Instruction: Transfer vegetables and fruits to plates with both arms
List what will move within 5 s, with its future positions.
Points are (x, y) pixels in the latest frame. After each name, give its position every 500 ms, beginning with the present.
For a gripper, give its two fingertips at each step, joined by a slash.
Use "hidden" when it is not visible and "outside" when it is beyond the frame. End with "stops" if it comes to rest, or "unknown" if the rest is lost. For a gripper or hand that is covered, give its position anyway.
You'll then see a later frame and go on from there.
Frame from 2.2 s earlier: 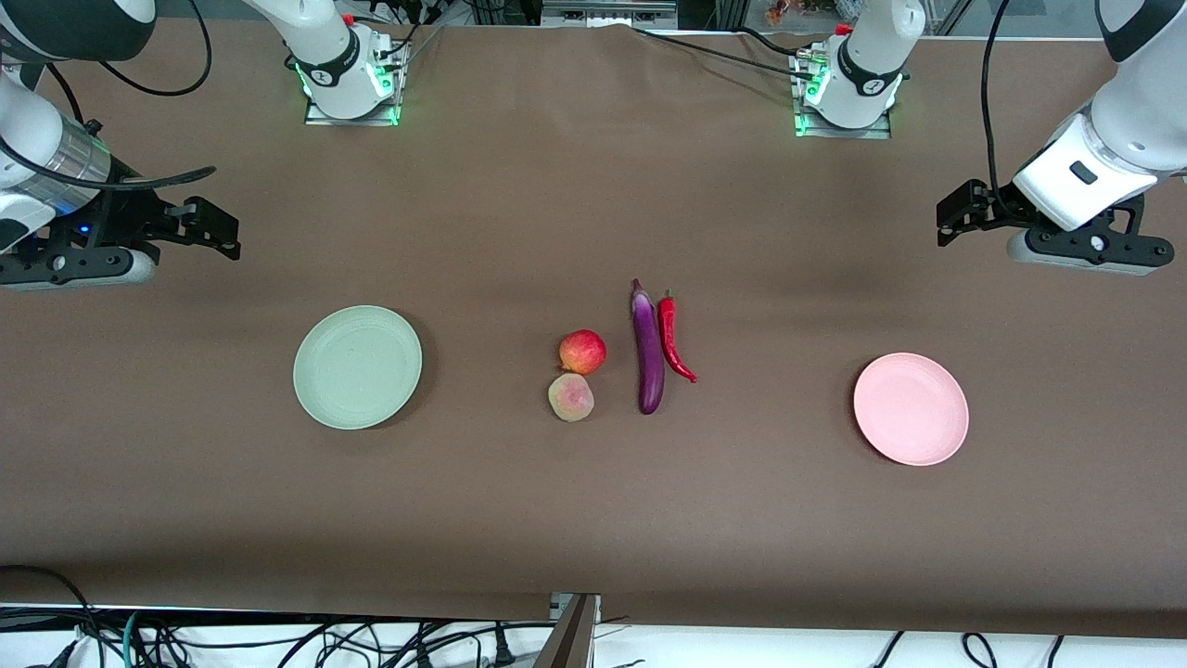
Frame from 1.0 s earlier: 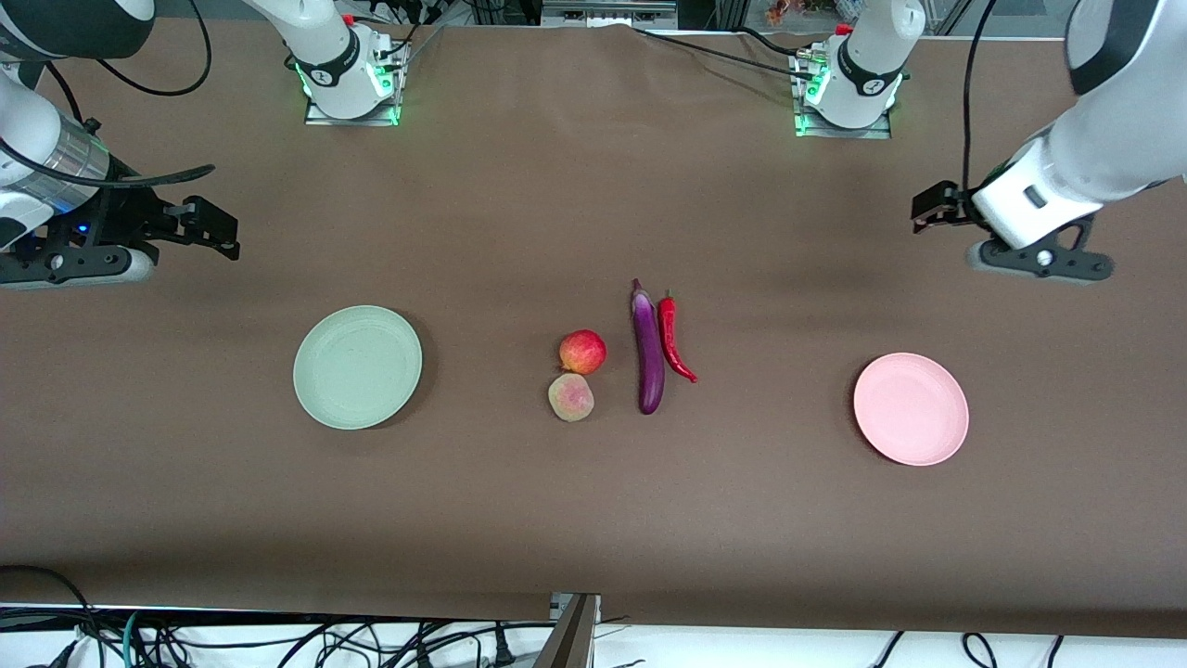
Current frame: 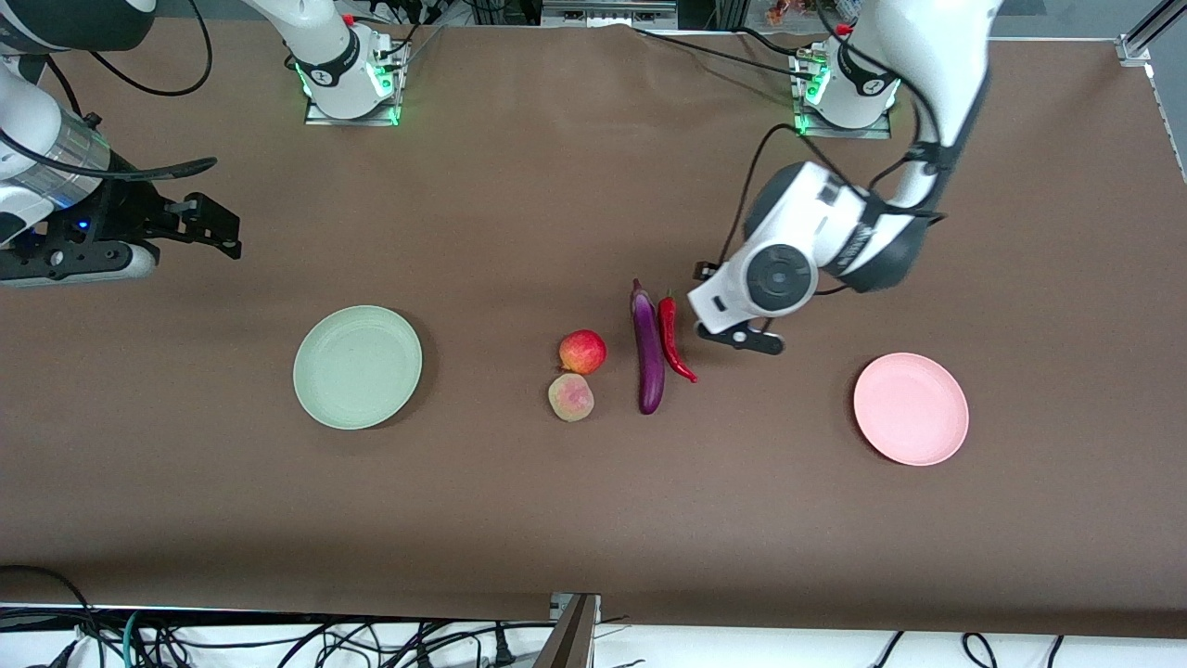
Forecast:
red chili pepper: (673, 341) (673, 341) (676, 342) (681, 343) (690, 341) (807, 372) (925, 419) (921, 420) (909, 420) stops
red pomegranate: (582, 351) (582, 351) (582, 351) (582, 351) (582, 351) (582, 351) (582, 351) (576, 354) (569, 357) (473, 364) (362, 369)
robot's left gripper: (715, 276)/(767, 288) (669, 298)/(716, 311) (653, 298)/(695, 310) (664, 302)/(678, 306) (675, 297)/(690, 301) (782, 319)/(799, 321) (901, 358)/(920, 361) (913, 382)/(931, 386) (892, 380)/(932, 389) (839, 368)/(894, 380) (725, 356)/(777, 348)
robot's right gripper: (158, 260)/(234, 254) (178, 255)/(253, 253) (231, 298)/(305, 291) (333, 322)/(397, 311) (459, 349)/(514, 353) (535, 360)/(584, 372) (550, 350)/(596, 365) (558, 346)/(599, 360) (553, 354)/(591, 367) (465, 354)/(507, 363) (329, 376)/(372, 371)

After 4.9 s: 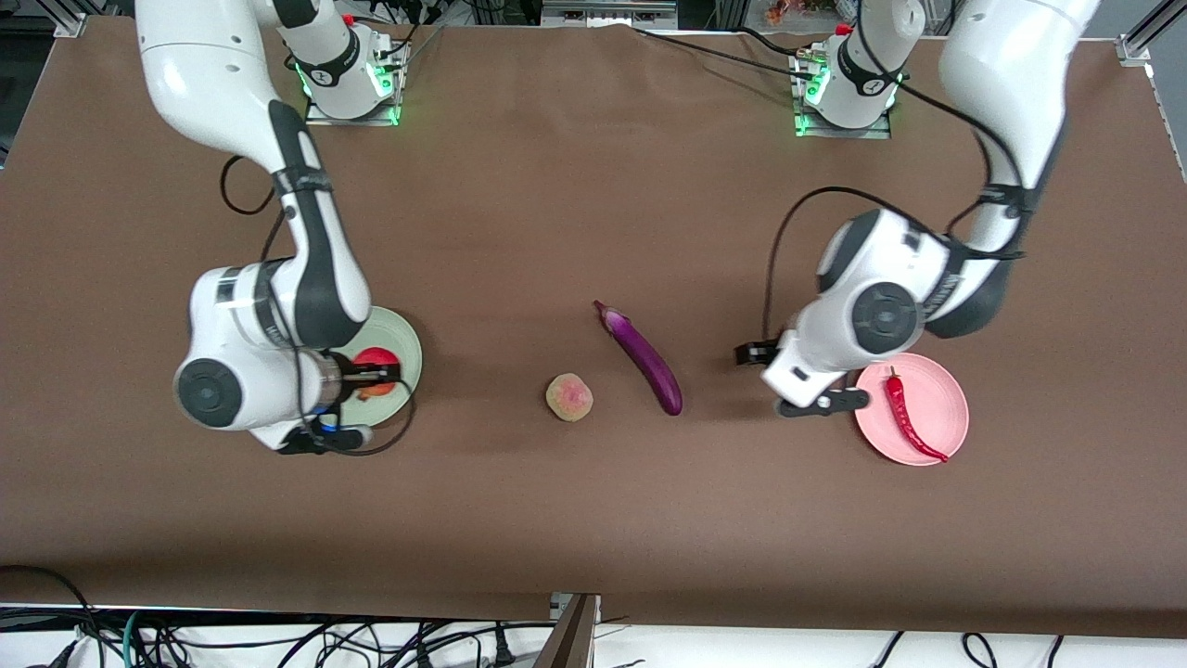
purple eggplant: (644, 358) (644, 358) (644, 358) (650, 358) (747, 361) (820, 364) (881, 367) (928, 370) stops
red pomegranate: (375, 369) (320, 368) (326, 371) (325, 371) (325, 371) (325, 371) (325, 371) (325, 371) hidden hidden hidden
pale pink peach: (569, 397) (569, 397) (569, 397) (569, 397) (569, 397) (569, 397) (569, 397) (550, 397) (462, 396) (419, 387) (402, 374)
robot's left gripper: (750, 358)/(804, 352) (642, 368)/(686, 347) (626, 376)/(666, 353) (647, 374)/(665, 365) (754, 391)/(774, 382) (878, 401)/(899, 393) (961, 396)/(983, 392) (925, 388)/(949, 385) (921, 395)/(975, 389) (936, 380)/(1002, 376) (971, 311)/(1047, 306)
robot's right gripper: (352, 376)/(395, 373) (292, 373)/(331, 367) (322, 375)/(370, 371) (454, 363)/(503, 370) (517, 373)/(563, 388) (546, 385)/(590, 400) (546, 390)/(590, 403) (548, 395)/(582, 403) (460, 398)/(497, 400) (349, 394)/(387, 386) (353, 378)/(389, 373)

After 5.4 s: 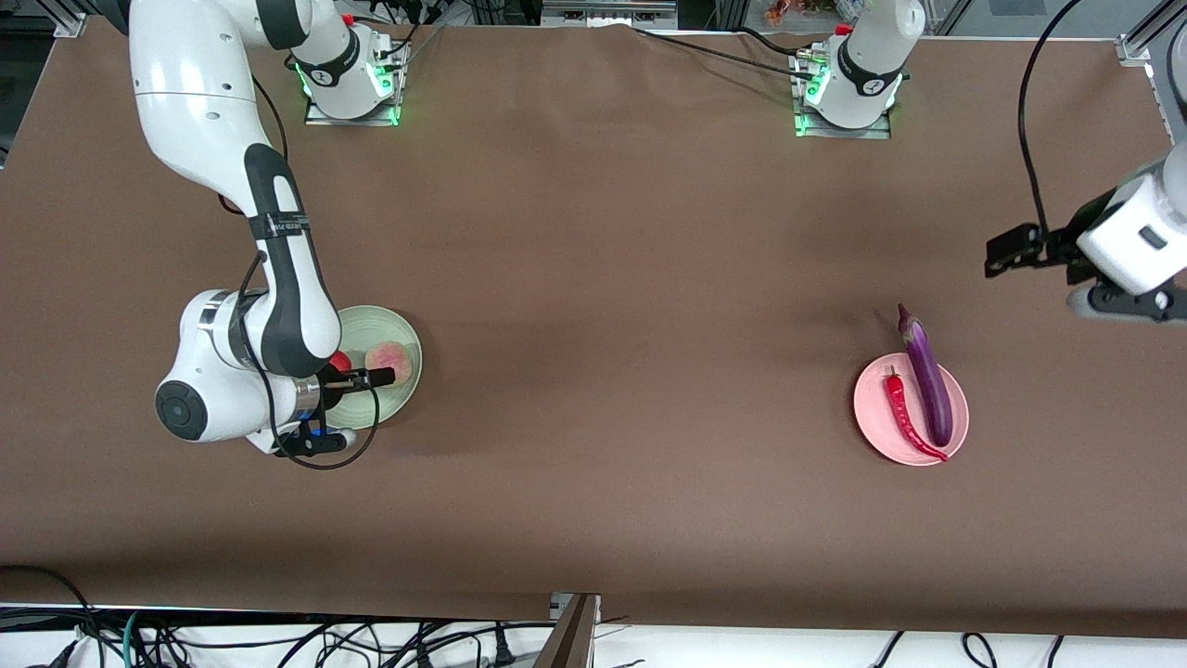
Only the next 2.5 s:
robot's left gripper: (989, 270)/(1064, 275) (978, 226)/(1059, 232) stops
robot's right gripper: (344, 381)/(389, 375) (327, 388)/(375, 380) (252, 334)/(317, 326) (221, 281)/(293, 272) stops

